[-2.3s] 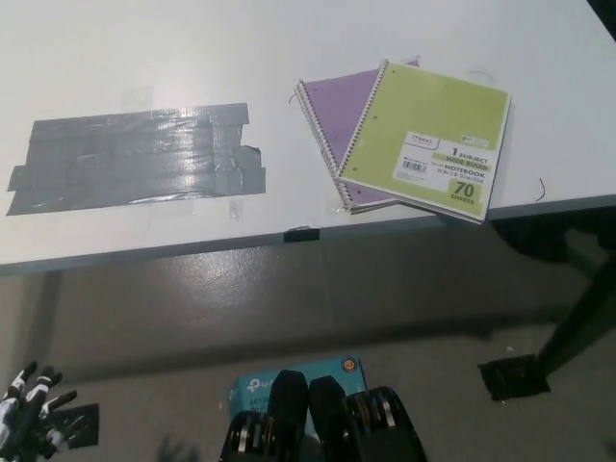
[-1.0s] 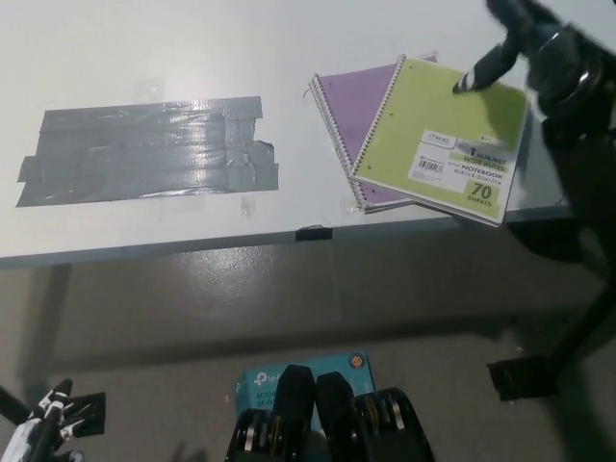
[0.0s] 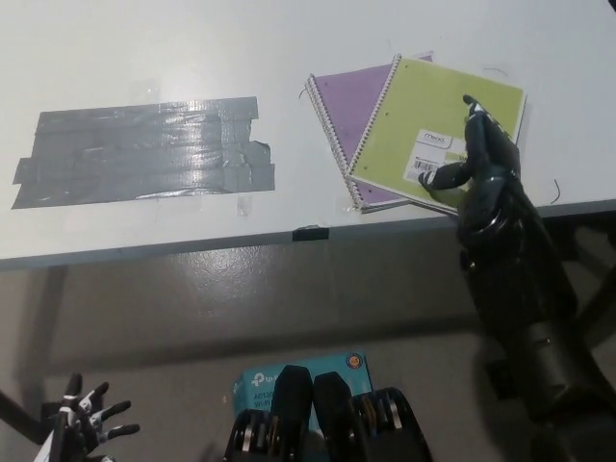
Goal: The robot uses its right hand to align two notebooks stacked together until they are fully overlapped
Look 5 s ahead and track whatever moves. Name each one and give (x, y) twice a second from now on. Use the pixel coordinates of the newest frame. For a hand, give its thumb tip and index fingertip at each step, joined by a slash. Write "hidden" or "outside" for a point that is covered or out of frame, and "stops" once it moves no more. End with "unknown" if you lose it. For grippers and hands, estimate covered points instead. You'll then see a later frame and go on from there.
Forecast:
green spiral notebook: (441, 134) (439, 131) (452, 130) (442, 133) (433, 135) (434, 135) (427, 134) (417, 129) (407, 125) (402, 123) (399, 122)
left robot hand: (108, 460)/(76, 377) (112, 460)/(88, 374) (112, 460)/(85, 363) (113, 459)/(86, 360) (114, 458)/(87, 358) (115, 458)/(90, 357) (120, 453)/(96, 351) (123, 451)/(99, 349) (125, 449)/(101, 347) stops
right robot hand: (421, 178)/(465, 97) (414, 173)/(459, 118) (444, 173)/(448, 140) (441, 178)/(436, 148) (440, 181)/(426, 154) (450, 185)/(431, 155) (450, 184)/(428, 153) (443, 181)/(418, 149) (434, 179)/(407, 146) (423, 180)/(395, 147) (418, 181)/(389, 148)

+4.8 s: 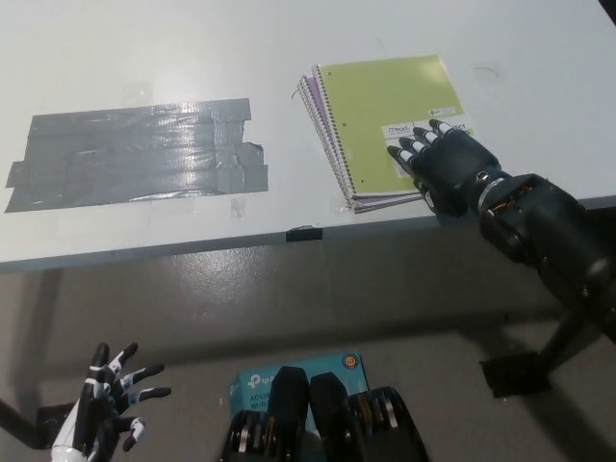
green spiral notebook: (399, 122) (396, 125) (391, 130) (388, 132) (391, 133) (397, 133) (400, 133) (400, 130) (403, 131) stops
left robot hand: (126, 449)/(103, 346) (127, 449)/(105, 346) (128, 449)/(107, 346) (128, 451)/(107, 348) (127, 454)/(107, 350) (126, 457)/(106, 354) (126, 457)/(106, 354) (124, 460)/(102, 365) (116, 460)/(91, 388) (101, 460)/(77, 412) (97, 460)/(73, 416)
right robot hand: (418, 181)/(389, 148) (416, 186)/(386, 153) (413, 194)/(382, 160) (411, 197)/(380, 163) (414, 197)/(382, 164) (417, 197)/(387, 164) (419, 196)/(389, 163) (418, 187)/(384, 148) (432, 99)/(394, 29) outside outside

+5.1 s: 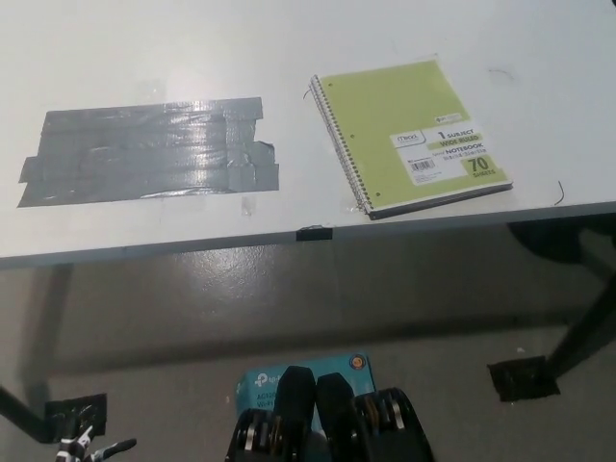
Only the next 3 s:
green spiral notebook: (408, 132) (387, 134) (403, 134) stops
left robot hand: (96, 460)/(73, 416) (94, 460)/(70, 415) (94, 460)/(71, 413) (96, 460)/(76, 394) (93, 460)/(80, 394) (96, 460)/(86, 398) (82, 460)/(70, 384)

